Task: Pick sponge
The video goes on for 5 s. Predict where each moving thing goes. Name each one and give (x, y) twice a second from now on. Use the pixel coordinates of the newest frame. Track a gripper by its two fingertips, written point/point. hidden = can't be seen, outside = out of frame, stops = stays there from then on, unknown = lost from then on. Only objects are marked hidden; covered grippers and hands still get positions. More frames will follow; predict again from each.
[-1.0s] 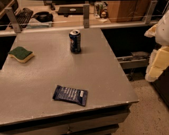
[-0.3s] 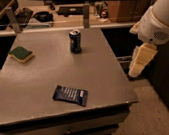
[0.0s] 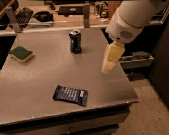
green and yellow sponge: (21, 55) (21, 55) (21, 55) (21, 55) (21, 55) (21, 55) (21, 54) (20, 53) (18, 48) (21, 46) (28, 45)
robot gripper: (106, 72)/(107, 31) (76, 69)/(79, 32) (73, 69)/(77, 32) (52, 68)/(56, 36) (29, 66)/(34, 40) (19, 66)/(26, 43) (16, 64)/(24, 47) (15, 61)/(22, 48) (15, 55)/(20, 44) (19, 52)/(24, 41) (27, 51)/(32, 39)

